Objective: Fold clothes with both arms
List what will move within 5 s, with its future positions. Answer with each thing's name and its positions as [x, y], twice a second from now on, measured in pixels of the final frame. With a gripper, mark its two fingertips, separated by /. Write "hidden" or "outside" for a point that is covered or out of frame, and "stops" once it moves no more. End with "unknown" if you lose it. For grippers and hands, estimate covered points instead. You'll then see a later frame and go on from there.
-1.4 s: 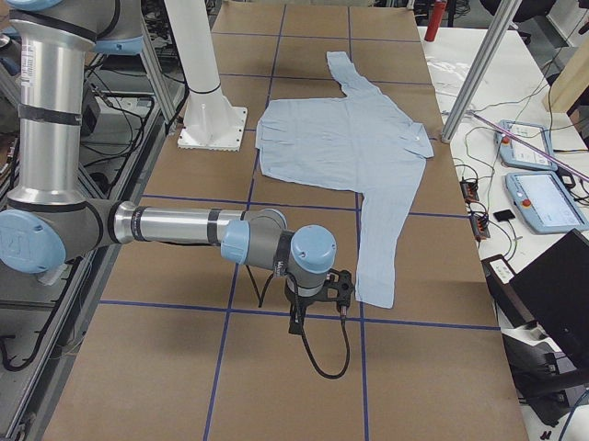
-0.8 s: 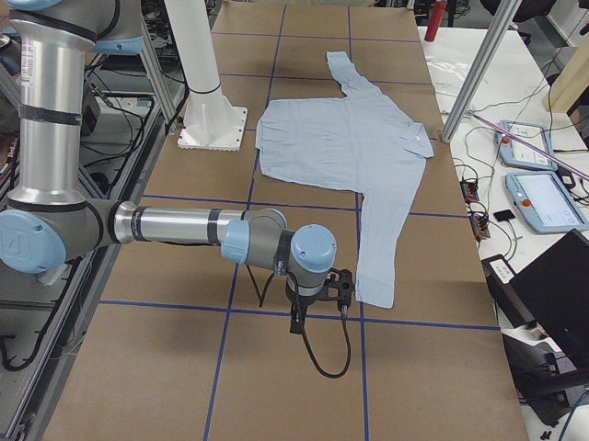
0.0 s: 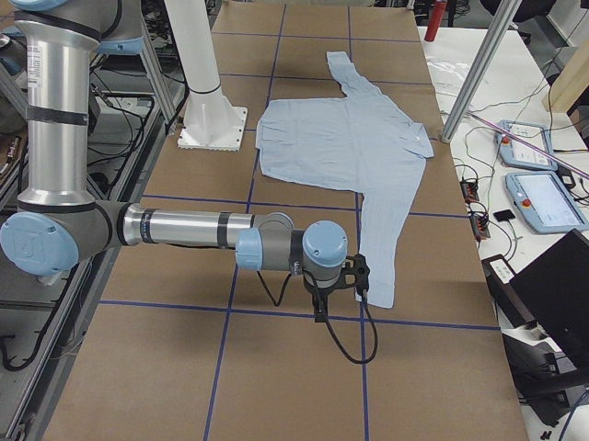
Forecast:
robot's right gripper: [316, 281]/[318, 314] [337, 292]/[346, 323] [368, 282]/[383, 310] [384, 278]/[400, 303] [392, 282]/[411, 306] [384, 281]/[401, 305] [378, 283]/[393, 308] [381, 290]/[395, 313] [379, 289]/[392, 310] [378, 293]/[389, 312] [383, 298]/[388, 306]

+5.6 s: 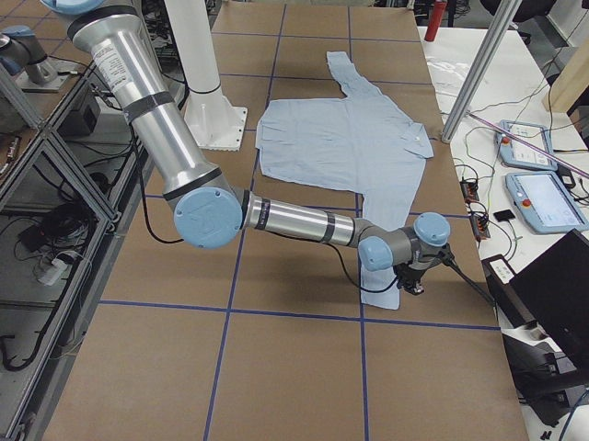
light blue shirt: [355, 156] [355, 156] [355, 156] [355, 156] [355, 156] [355, 156] [355, 155] [354, 150] [352, 146] [350, 143] [347, 141]
robot's right gripper: [400, 283]/[400, 284] [401, 271]/[401, 271] [392, 287]/[401, 299] [389, 288]/[405, 311] [386, 291]/[400, 313] [386, 299]/[393, 310] [391, 299]/[392, 300] [398, 263]/[398, 263] [394, 201]/[394, 201] [374, 154]/[374, 154] [373, 121]/[374, 121]

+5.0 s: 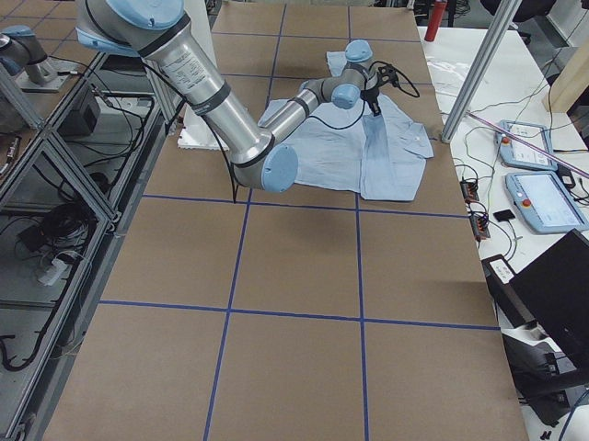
robot's left gripper: outside/[350, 0] outside/[350, 1] outside/[350, 1] outside/[351, 1] outside/[350, 1] [356, 1]/[352, 8] [347, 30]/[348, 36] [338, 40]/[340, 47] [334, 48]/[335, 55] stops
robot's right gripper: [374, 118]/[374, 119] [380, 108]/[381, 109] [376, 104]/[376, 104] [373, 101]/[373, 101] [369, 98]/[373, 106] [366, 91]/[371, 105] [360, 96]/[362, 110] [353, 111]/[355, 127] stops

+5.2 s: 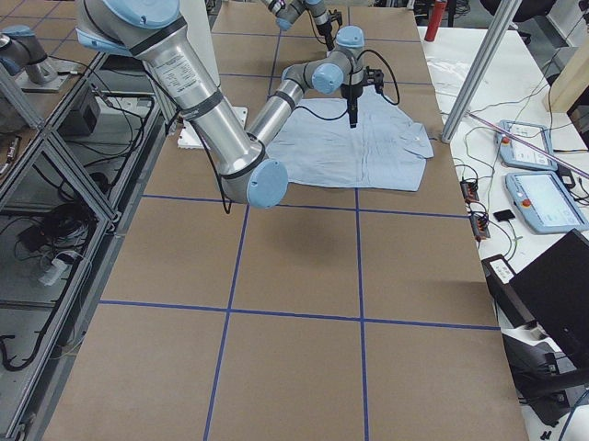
robot's left gripper: [332, 51]/[333, 57] [333, 53]/[333, 56] [333, 54]/[333, 54] [333, 53]/[333, 53] [347, 50]/[347, 50] [373, 60]/[373, 60] [381, 84]/[381, 84] [371, 104]/[371, 104] [359, 135]/[360, 135] [341, 144]/[350, 145] [331, 124]/[342, 124]
robot's right gripper: [351, 110]/[353, 127] [351, 111]/[353, 128] [351, 111]/[353, 129] [353, 120]/[355, 138] [349, 153]/[354, 171] [335, 184]/[341, 204] [328, 196]/[333, 217] [327, 199]/[332, 221] [326, 201]/[332, 223] [329, 201]/[335, 224] [330, 190]/[335, 213]

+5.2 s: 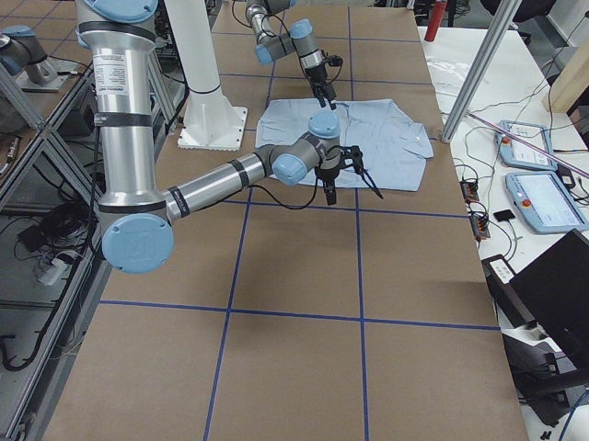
robot's left gripper: [327, 112]/[336, 114] [311, 84]/[317, 87] [306, 75]/[311, 79] [306, 75]/[311, 79] [307, 74]/[312, 79] [307, 74]/[312, 79] [307, 74]/[313, 78] [308, 74]/[313, 78] [306, 74]/[311, 79] [289, 82]/[293, 89] [276, 89]/[280, 98]
robot's right gripper: [327, 184]/[332, 206] [307, 165]/[308, 185] [284, 159]/[283, 177] [273, 160]/[272, 178] [274, 166]/[272, 181] [273, 168]/[272, 180] [273, 171]/[273, 178] [274, 174]/[273, 175] [275, 167]/[275, 167] [277, 162]/[277, 162] [278, 158]/[278, 158]

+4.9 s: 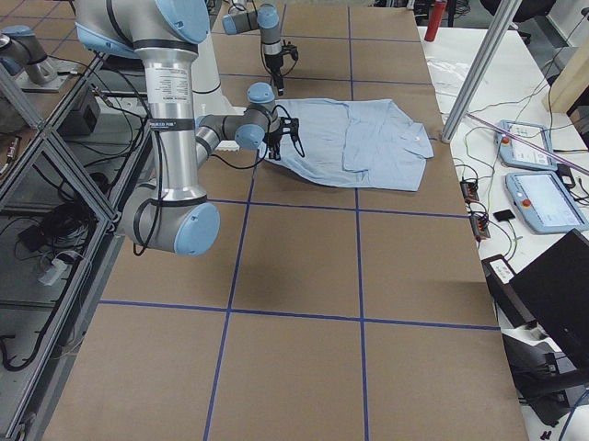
robot's left gripper: [277, 88]/[280, 96] [276, 94]/[279, 103] [276, 97]/[279, 106] [276, 99]/[278, 107] [275, 100]/[277, 107] [274, 102]/[275, 106] [275, 103]/[275, 103] [277, 97]/[277, 97] [282, 91]/[282, 91] [285, 88]/[285, 88] [292, 80]/[292, 80]
robot's right gripper: [278, 159]/[278, 159] [279, 156]/[279, 157] [280, 156]/[280, 156] [281, 156]/[280, 156] [282, 156]/[282, 157] [282, 156]/[282, 156] [283, 156]/[282, 156] [284, 155]/[284, 155] [291, 153]/[291, 154] [297, 151]/[297, 151] [306, 148]/[306, 148]

